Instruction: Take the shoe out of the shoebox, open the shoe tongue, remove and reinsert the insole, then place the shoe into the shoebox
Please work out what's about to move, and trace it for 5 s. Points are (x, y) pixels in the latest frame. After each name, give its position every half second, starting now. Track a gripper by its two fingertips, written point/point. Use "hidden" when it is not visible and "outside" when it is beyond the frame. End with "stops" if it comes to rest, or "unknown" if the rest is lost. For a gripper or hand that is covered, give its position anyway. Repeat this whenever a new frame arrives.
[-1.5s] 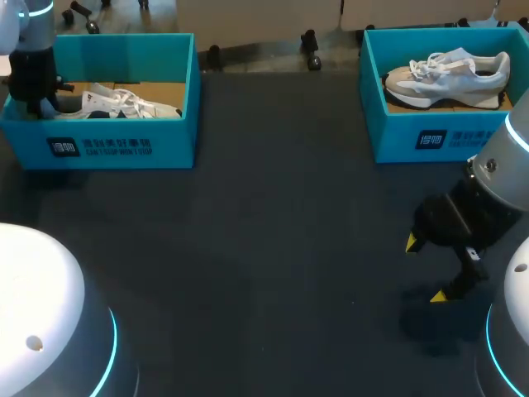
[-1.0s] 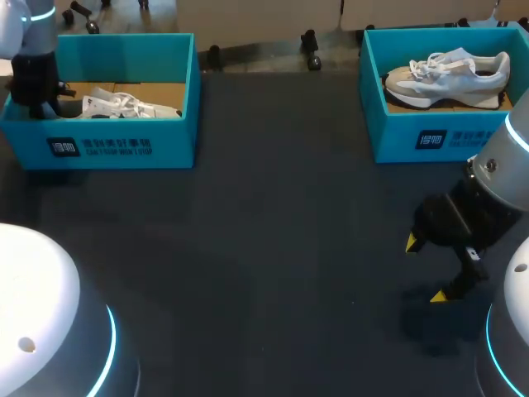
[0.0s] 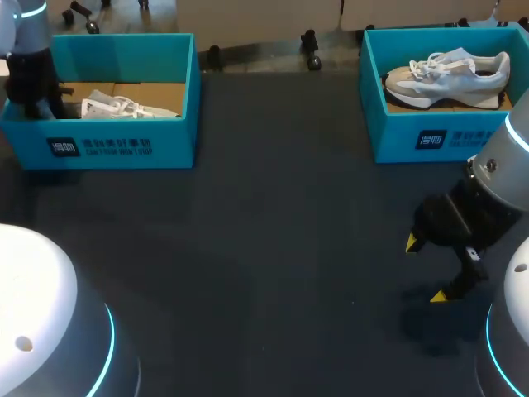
robot's left gripper: (58, 128)/(41, 126) (58, 121)/(40, 119) (58, 105)/(20, 102) (34, 82)/outside (13, 84)/outside (10, 88)/outside stops
robot's right gripper: (435, 299)/(413, 255) (435, 299)/(413, 255) (435, 299)/(413, 255) (435, 299)/(413, 255) (435, 299)/(413, 255) (440, 291)/(422, 248) (473, 240)/(476, 203) (483, 192)/(502, 165) (483, 176)/(507, 150) (516, 125)/outside (519, 109)/outside

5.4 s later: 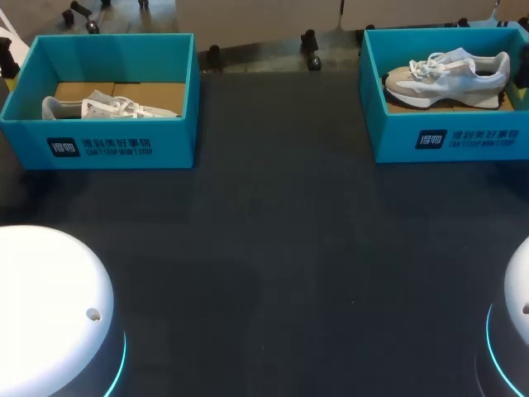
robot's right gripper: (521, 97)/outside (512, 70)/outside (510, 64)/outside (501, 60)/outside (493, 59)/outside (496, 60)/(520, 54) (497, 65)/(518, 60) (496, 72)/(515, 67) (494, 77)/(512, 73) (496, 76)/(509, 73) (490, 78)/(517, 72)

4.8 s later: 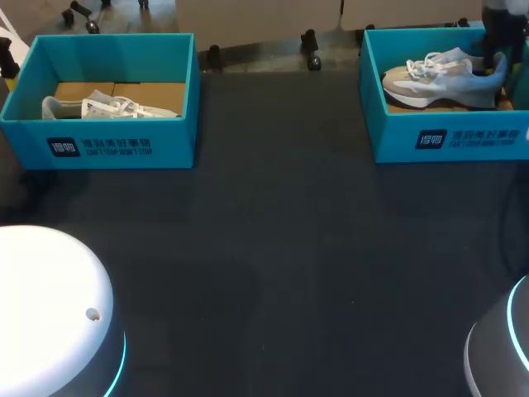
white and beige sneaker: (446, 80) (446, 80) (446, 80) (447, 80) (445, 80) (444, 80) (447, 75) (455, 62) (460, 43) (455, 20) (438, 12)
robot's right gripper: (494, 76)/(511, 73) (484, 82)/(519, 76) (481, 87)/(512, 82) (484, 88)/(507, 85) (482, 84)/(511, 80) (492, 86)/(504, 84) (499, 78)/(505, 76) (514, 60)/(521, 58) (521, 39)/(527, 38) (519, 18)/(526, 17) outside

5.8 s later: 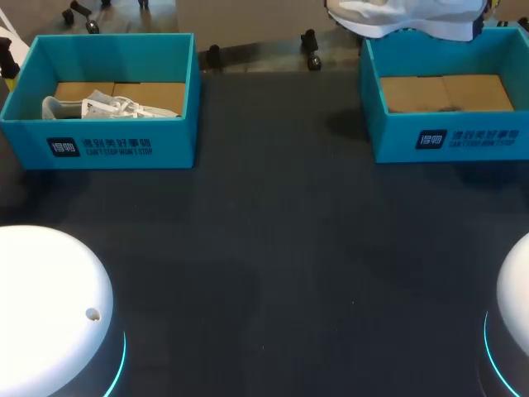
white and beige sneaker: (407, 6) (378, 38) (334, 90) (314, 132) (294, 173) (274, 214) (270, 234) (268, 252) (272, 261) stops
robot's right gripper: (482, 8)/(490, 7) (446, 42)/(455, 42) (411, 103)/(419, 103) (407, 133)/(416, 133) (392, 157)/(400, 157) (353, 220)/(361, 219) (345, 242)/(353, 242) (345, 253)/(353, 252) (347, 265)/(355, 265) (348, 268)/(356, 268) (339, 269)/(363, 270)

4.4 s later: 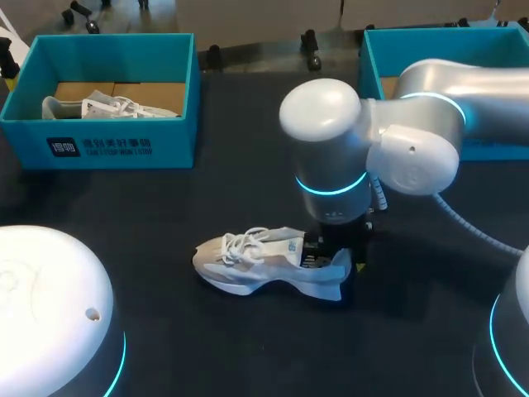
robot's right gripper: (348, 268)/(356, 268) (343, 269)/(361, 269) (322, 250)/(370, 252) (339, 238)/(387, 235) (348, 236)/(388, 224) (371, 238)/(401, 220) (394, 252)/(402, 224) (403, 268)/(402, 230) (418, 289)/(415, 248) (425, 293)/(422, 253) (416, 299)/(416, 258)

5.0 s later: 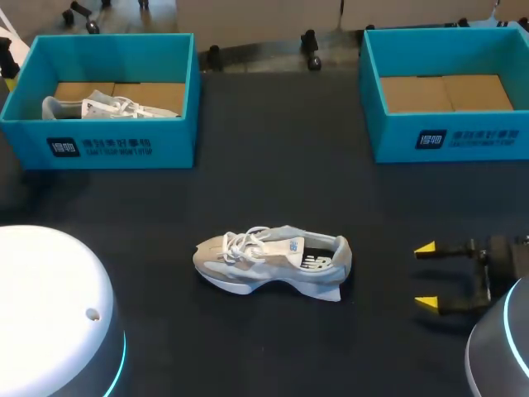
robot's right gripper: (416, 299)/(416, 258) (392, 302)/(396, 261) (384, 301)/(388, 261) (364, 296)/(371, 257) (350, 292)/(358, 254) (341, 285)/(347, 247) (335, 286)/(340, 248) (330, 288)/(336, 251) (325, 286)/(330, 249) (318, 288)/(324, 251) (317, 285)/(321, 252)

